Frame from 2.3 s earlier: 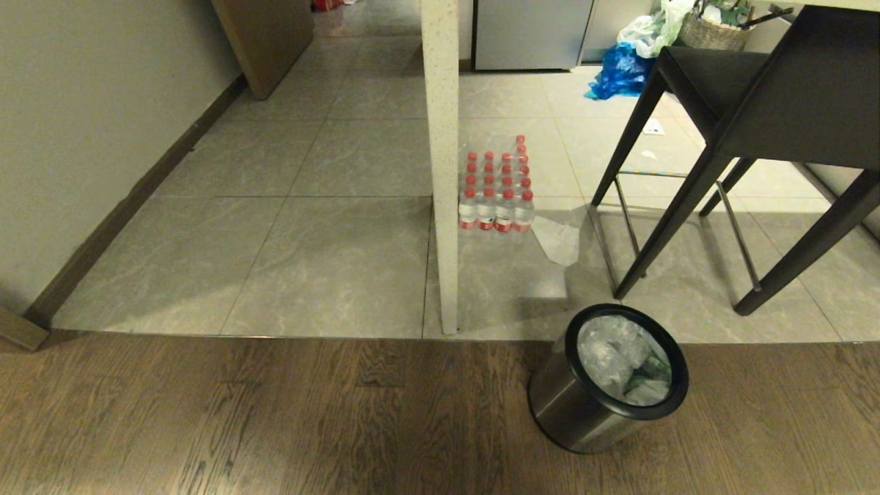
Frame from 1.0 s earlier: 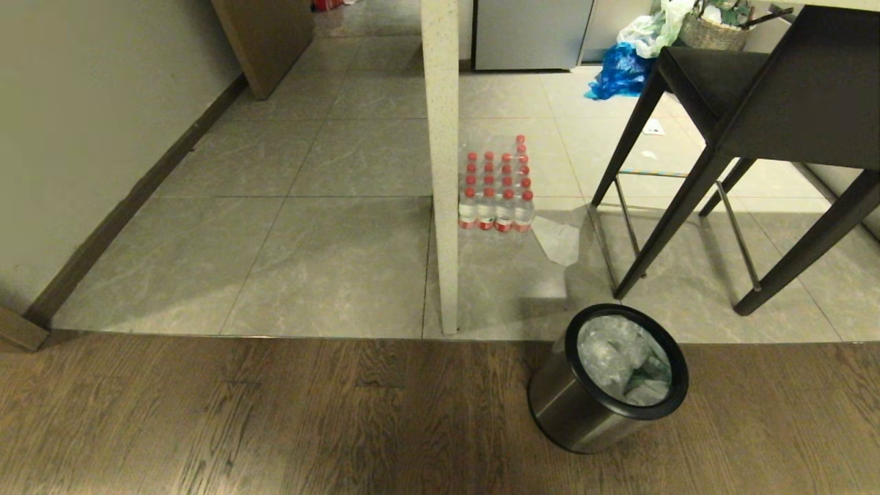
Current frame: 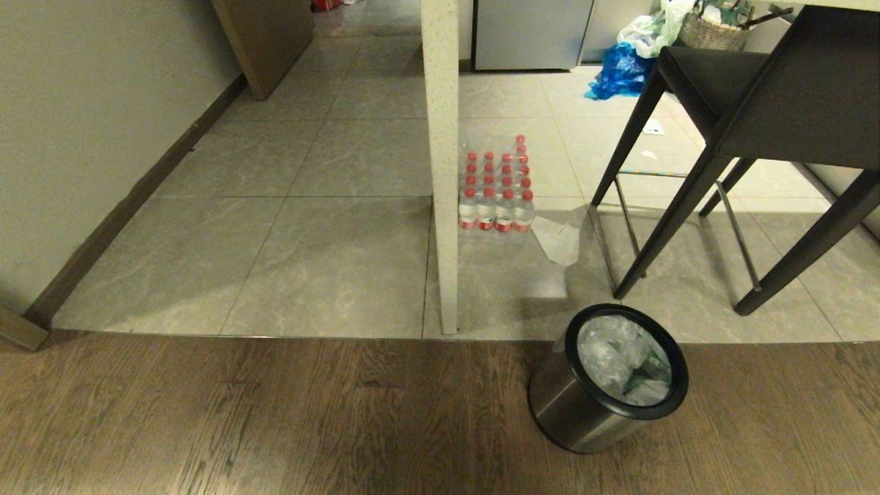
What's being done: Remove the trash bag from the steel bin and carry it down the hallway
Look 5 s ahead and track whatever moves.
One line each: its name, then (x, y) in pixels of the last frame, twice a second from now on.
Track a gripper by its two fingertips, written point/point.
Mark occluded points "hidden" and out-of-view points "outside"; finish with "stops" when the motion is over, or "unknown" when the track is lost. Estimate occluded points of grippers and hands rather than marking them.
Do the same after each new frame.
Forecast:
steel bin outer shell with black rim: (608, 378) (608, 378) (608, 378) (608, 378) (608, 378) (611, 373) (620, 359) (628, 350) stops
translucent white trash bag: (623, 360) (623, 360) (623, 360) (623, 360) (623, 360) (627, 358) (638, 350) (648, 344) stops

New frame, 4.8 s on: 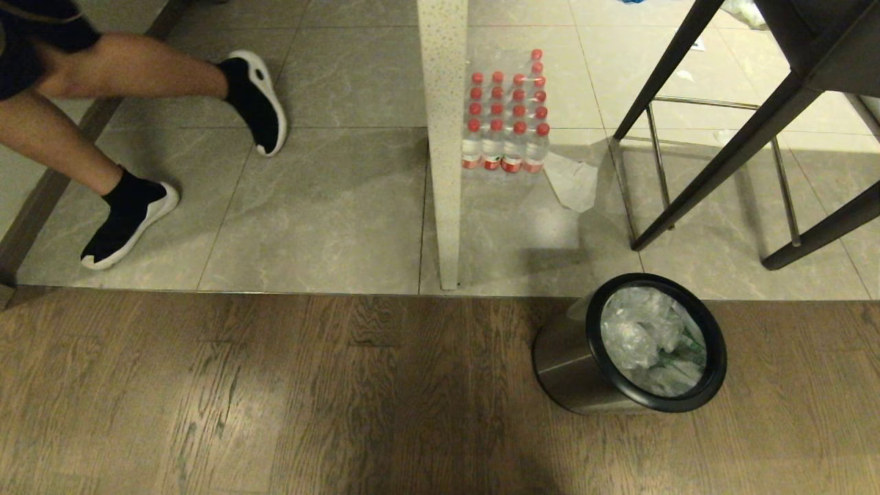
steel bin outer shell with black rim: (631, 345) (631, 345) (631, 345) (631, 345) (631, 345) (631, 345) (631, 345) (631, 345) (630, 345) (649, 342) (676, 333)
translucent white trash bag: (653, 341) (653, 341) (653, 341) (653, 341) (653, 341) (653, 341) (653, 341) (653, 341) (650, 341) (660, 337) (676, 331)
robot's right gripper: outside outside outside outside (736, 346)/(777, 351) (679, 344)/(736, 350) (676, 343)/(740, 348) (674, 361)/(741, 363) (680, 350)/(713, 350) (705, 330)/(721, 331) (735, 317)/(752, 318)

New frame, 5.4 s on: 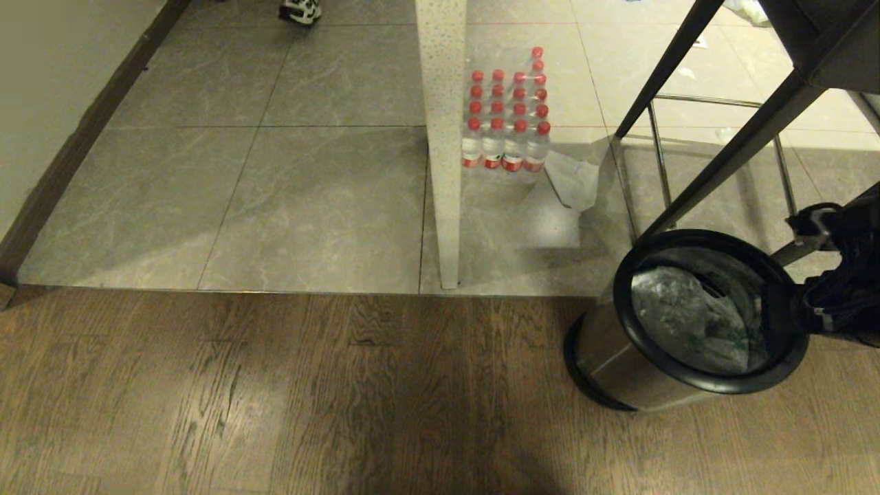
steel bin outer shell with black rim: (693, 323) (726, 314) (759, 305) (795, 300) (826, 291) (841, 278) (845, 266) (838, 268) (824, 290) (805, 314) (796, 324)
robot's right gripper: (760, 294)/(779, 295) (823, 283)/(846, 284) outside outside outside outside outside outside outside (879, 297)/outside (871, 318)/outside

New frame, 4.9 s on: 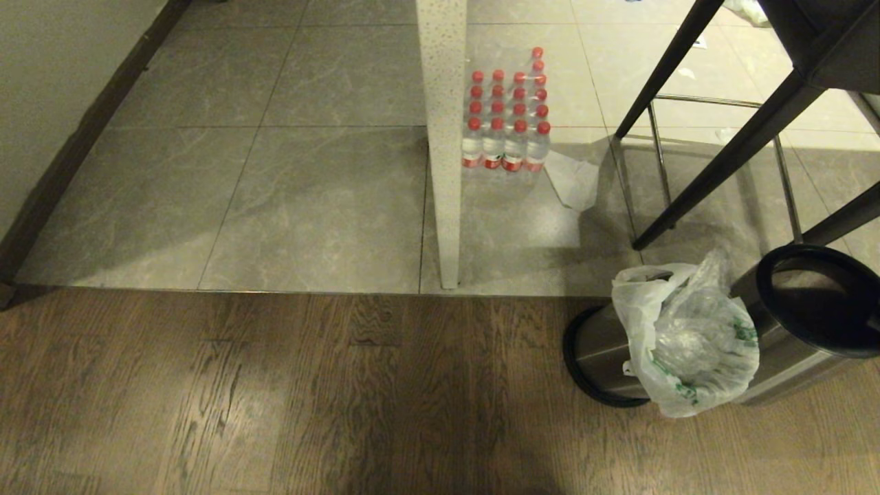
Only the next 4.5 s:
robot's right gripper: (871, 315)/outside (863, 326)/outside (862, 319)/outside outside (839, 315)/(841, 315) (754, 324)/(756, 324) (698, 303)/(700, 302) (662, 305)/(676, 301) (634, 314)/(678, 306) (618, 312)/(671, 303)

